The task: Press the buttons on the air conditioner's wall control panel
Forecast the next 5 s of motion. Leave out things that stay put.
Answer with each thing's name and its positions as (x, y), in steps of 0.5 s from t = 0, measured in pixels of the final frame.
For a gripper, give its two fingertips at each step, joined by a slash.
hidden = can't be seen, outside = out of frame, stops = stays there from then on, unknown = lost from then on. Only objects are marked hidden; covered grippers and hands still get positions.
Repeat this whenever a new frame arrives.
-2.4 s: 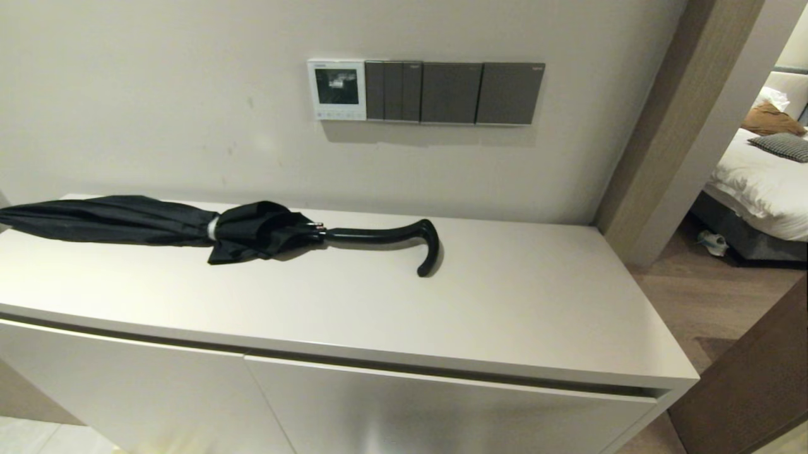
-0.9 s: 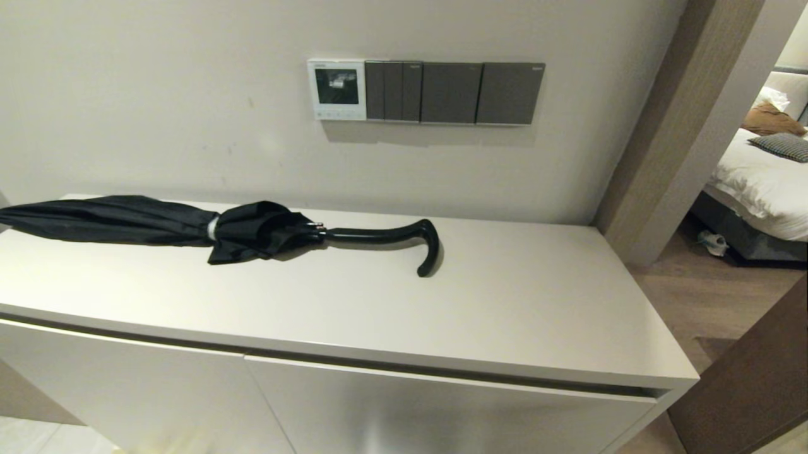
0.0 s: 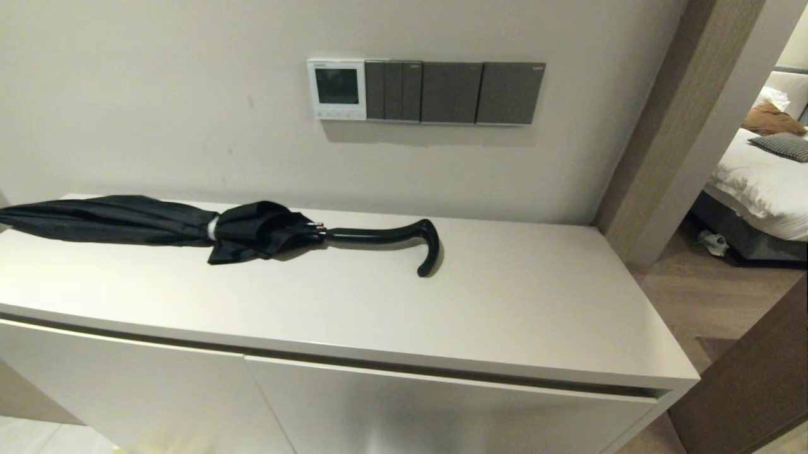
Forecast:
robot's left gripper: outside outside outside (138, 29)/(140, 28) (243, 53)/(244, 53) (293, 70)/(294, 70) (328, 99)/(329, 99) (353, 110)/(354, 110) (363, 113)/(365, 113) (362, 116)/(363, 115) (356, 113)/(357, 113)

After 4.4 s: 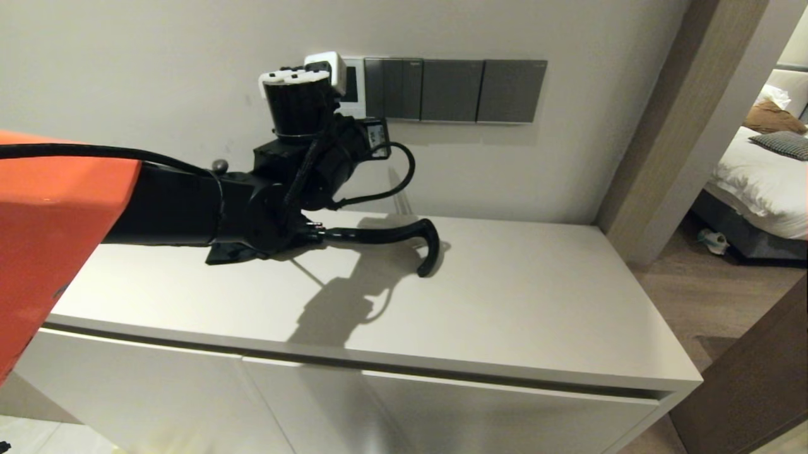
robot's left gripper: (363, 115)/(364, 115) (356, 113)/(357, 113) (356, 113)/(357, 113) (354, 114)/(355, 114) (342, 98)/(344, 97) (327, 99)/(328, 99) (326, 104)/(327, 104) (320, 103)/(321, 103) (320, 109)/(321, 109) stops

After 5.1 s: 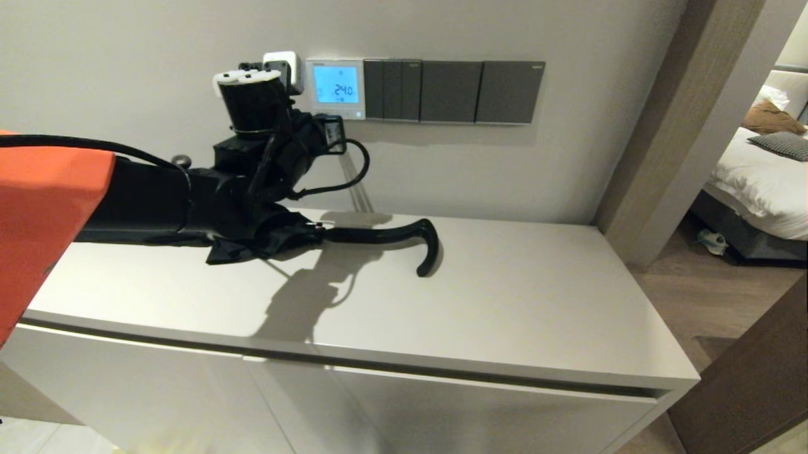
robot's left gripper: (317, 110)/(318, 110) (306, 92)/(307, 92) (289, 76)/(290, 76) (222, 82)/(223, 81) (91, 141)/(93, 141) outside outside outside outside outside outside

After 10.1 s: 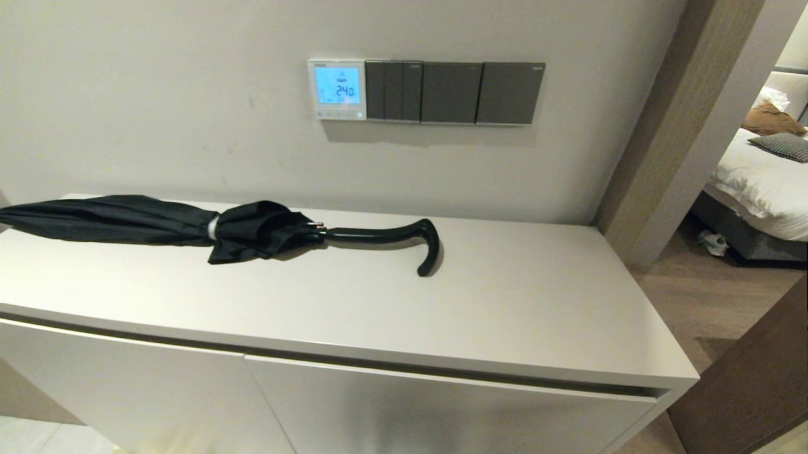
robot's left gripper: outside outside (177, 54)/(179, 53) (282, 94)/(284, 94) (320, 105)/(322, 105) (343, 111)/(344, 111) (358, 110)/(359, 110) (366, 115)/(367, 115) (367, 118)/(368, 118) (354, 108)/(356, 108) (353, 109)/(355, 109)

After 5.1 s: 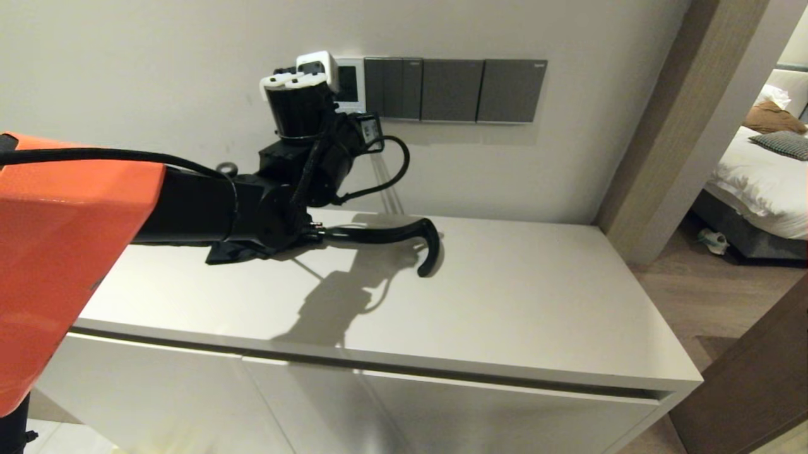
robot's left gripper: (354, 110)/(355, 110) (353, 111)/(354, 111) (352, 113)/(353, 113) (350, 114)/(351, 113) (348, 109)/(349, 109) (351, 107)/(352, 107) (353, 109)/(354, 109) (355, 110)/(356, 110) (351, 110)/(352, 109) (322, 55)/(323, 54) (185, 56)/(187, 56)

